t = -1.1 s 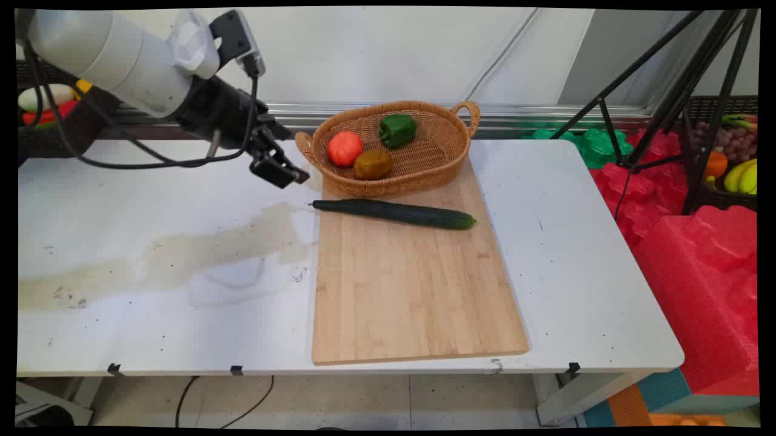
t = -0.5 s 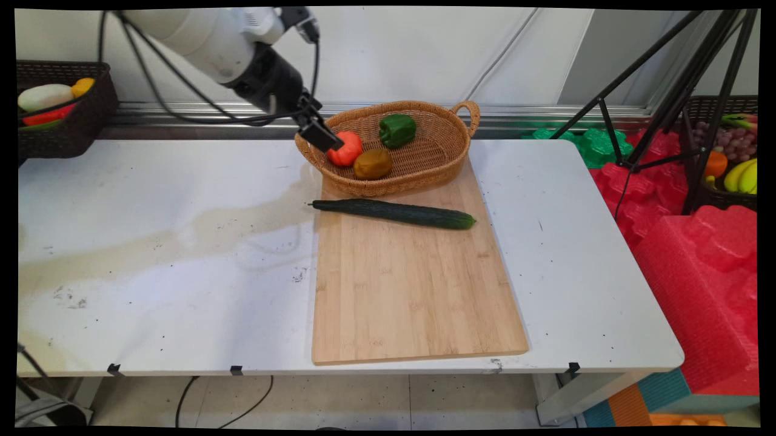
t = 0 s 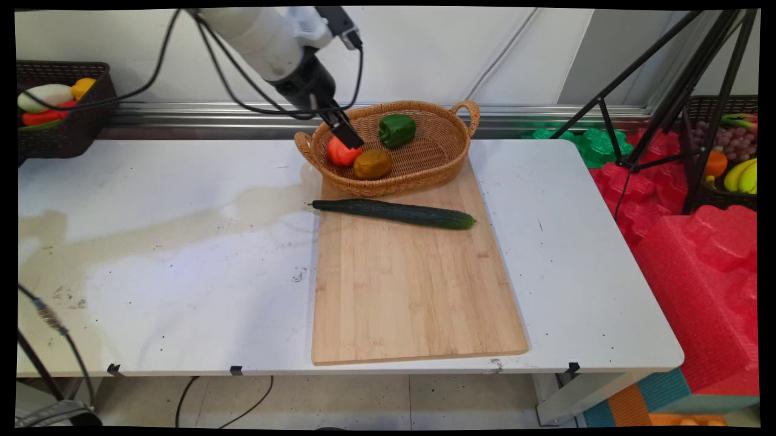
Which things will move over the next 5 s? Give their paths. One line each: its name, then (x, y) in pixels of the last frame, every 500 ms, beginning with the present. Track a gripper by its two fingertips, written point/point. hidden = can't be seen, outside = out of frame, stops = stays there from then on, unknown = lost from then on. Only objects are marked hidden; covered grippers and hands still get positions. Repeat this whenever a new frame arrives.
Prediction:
brown kiwi fruit: (372, 165) (372, 165) (373, 163) (373, 161) (373, 159) (386, 137) (412, 153) (440, 205) (454, 246) (455, 262) (456, 278)
black robot gripper: (356, 145)/(343, 122) (374, 157)/(359, 134) (380, 161)/(366, 139) (383, 162)/(370, 142) (387, 163)/(375, 145) (401, 143)/(387, 124) (426, 163)/(412, 140) (452, 217)/(438, 190) (468, 260)/(454, 231) (470, 279)/(455, 247) (471, 299)/(457, 263)

